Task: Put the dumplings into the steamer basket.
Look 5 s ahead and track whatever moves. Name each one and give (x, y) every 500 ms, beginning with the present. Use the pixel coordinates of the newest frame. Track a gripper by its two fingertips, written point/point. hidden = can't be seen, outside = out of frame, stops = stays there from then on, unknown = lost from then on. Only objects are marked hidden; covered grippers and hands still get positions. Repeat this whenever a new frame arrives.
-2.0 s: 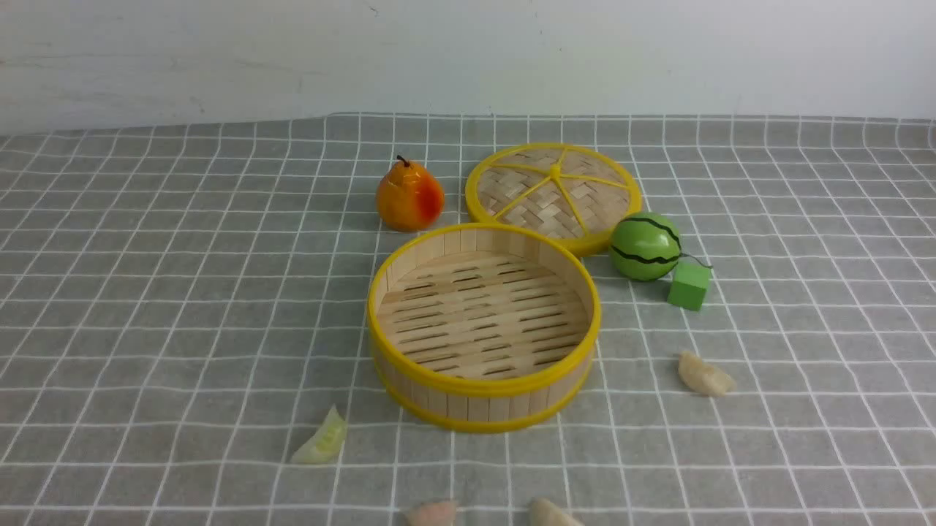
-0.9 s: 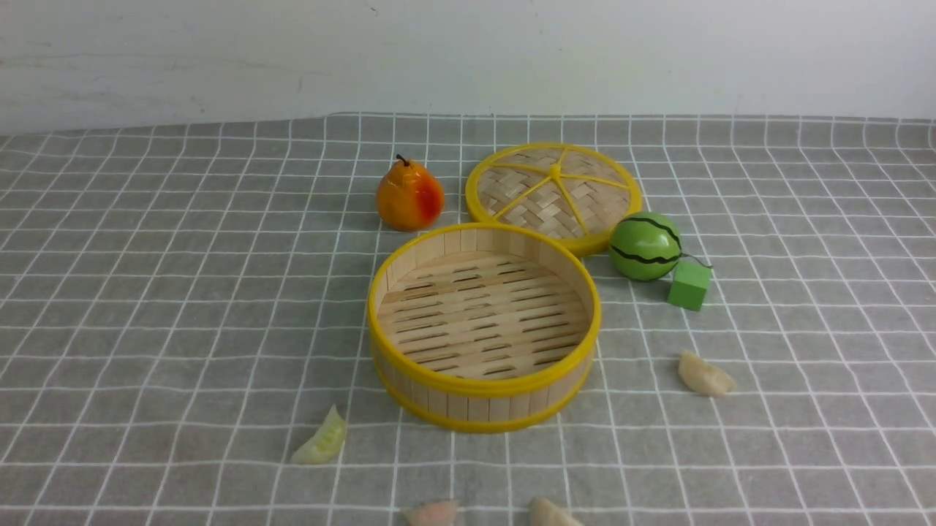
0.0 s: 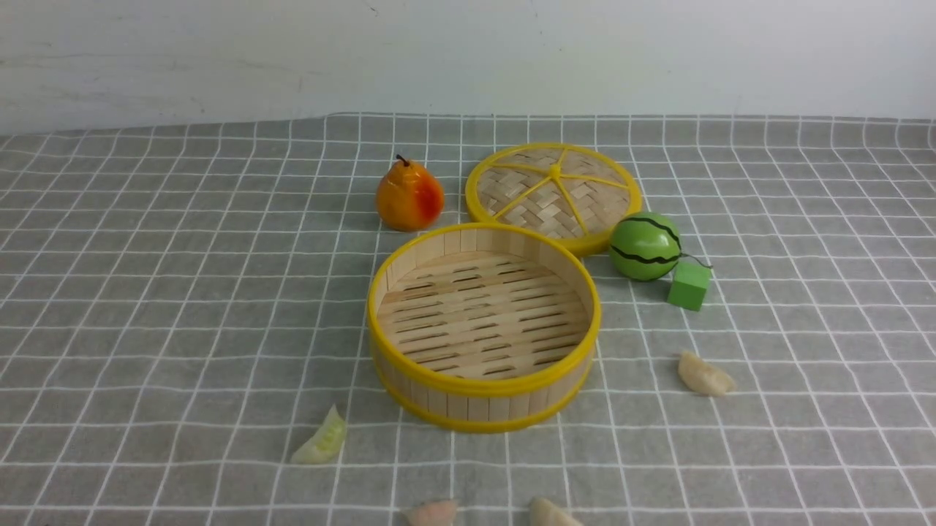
pale green dumpling: (322, 440) (322, 440) (322, 440) (322, 440) (322, 440) (319, 424) (387, 346) (492, 274) (500, 285) (507, 295) (507, 295)
robot's left gripper: outside outside/(82, 524) (54, 511)/(59, 510) (130, 506)/(130, 506) (262, 412)/(320, 434) (309, 444)/(344, 460) (368, 309)/(392, 316) (505, 287)/(527, 293) (484, 272)/(537, 283) (397, 160)/(472, 177) (372, 436)/(415, 498)
robot's right gripper: outside outside outside (858, 462)/(859, 462) outside outside outside outside outside outside outside

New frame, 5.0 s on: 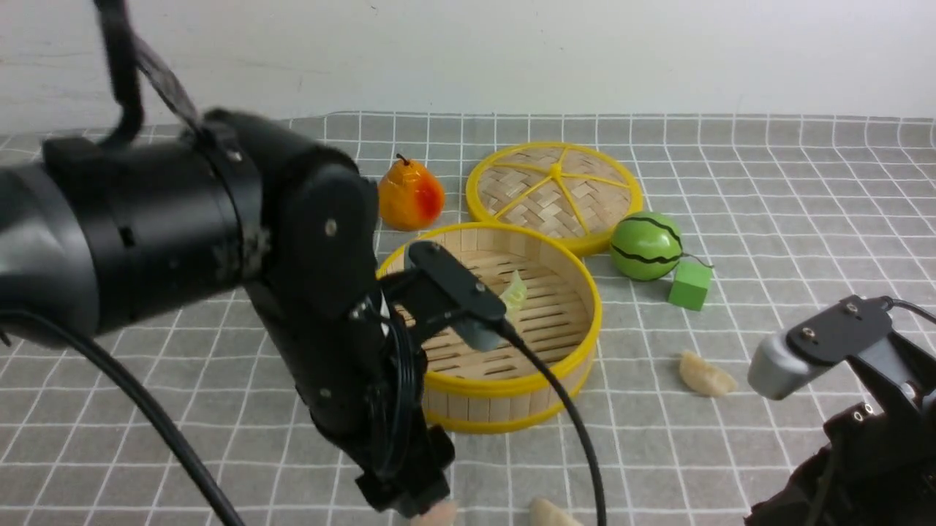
pink dumpling: (431, 514) hidden hidden hidden (434, 283) (440, 290) (446, 297) (446, 297) (446, 297) (446, 297) hidden
cream dumpling: (554, 516) (554, 516) (554, 516) (554, 516) (554, 516) (554, 516) (554, 516) (554, 516) hidden hidden (469, 338)
robot's left gripper: (372, 436)/(415, 498) (410, 508)/outside (430, 511)/(445, 525) (454, 263)/(474, 269) (441, 307)/(458, 311) (420, 244)/(467, 253) outside (150, 286)/(150, 286) outside outside outside
robot's right gripper: outside outside outside outside outside/(764, 525) (757, 515)/(763, 509) (673, 524)/(674, 522) outside/(612, 525) outside/(572, 473) outside/(559, 505) (447, 316)/(470, 300)

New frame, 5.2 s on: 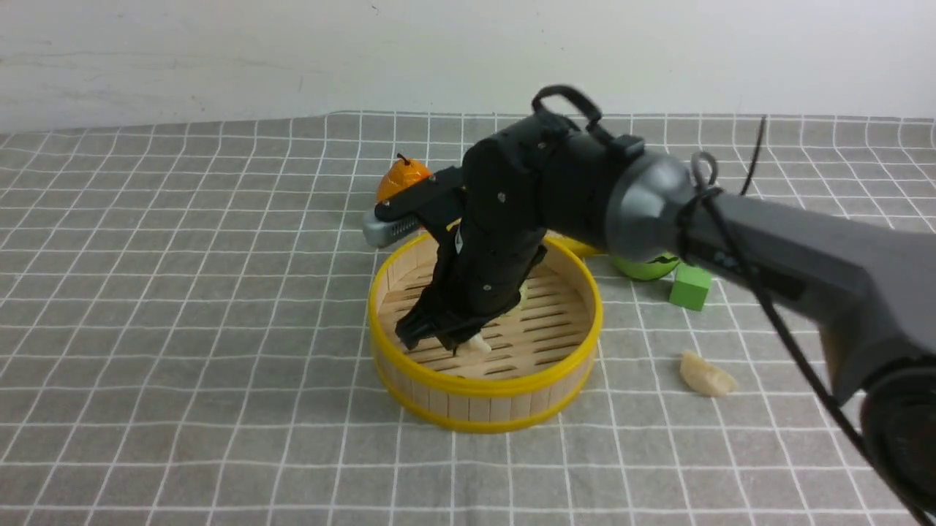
cream dumpling: (705, 376) (705, 376) (705, 376) (705, 376) (708, 377) (597, 295) (554, 293) (536, 315) (518, 338) stops
robot's right gripper: (446, 338)/(467, 323) (438, 345)/(479, 317) (600, 306)/(646, 274) (685, 368)/(724, 345) (697, 383)/(713, 371) (601, 283)/(617, 273) (508, 346)/(526, 336) (515, 267)/(550, 247) (679, 189)/(679, 189) (853, 270)/(853, 270) (903, 298)/(903, 298)

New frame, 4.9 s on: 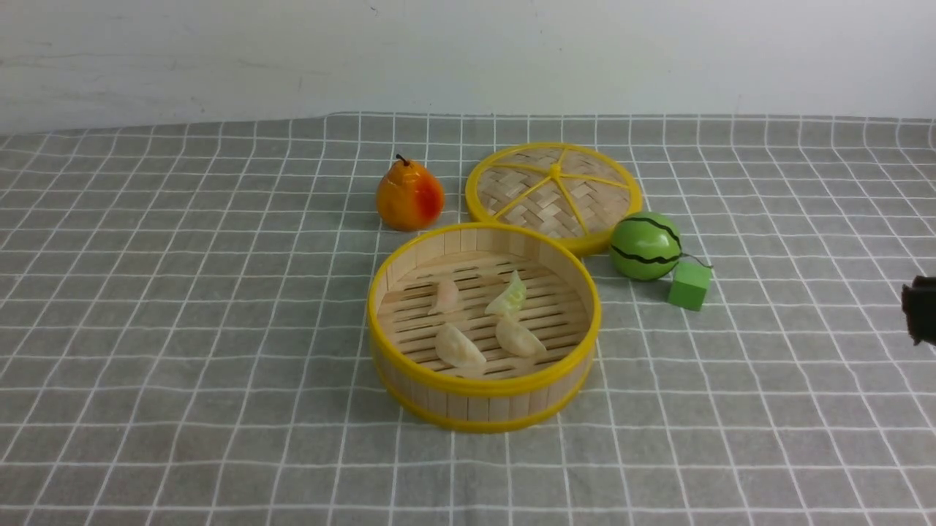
robot's left gripper: outside outside outside outside outside outside (47, 399)/(47, 399) outside outside stops
robot's right gripper: (912, 303)/(912, 303) outside outside outside outside outside outside stops

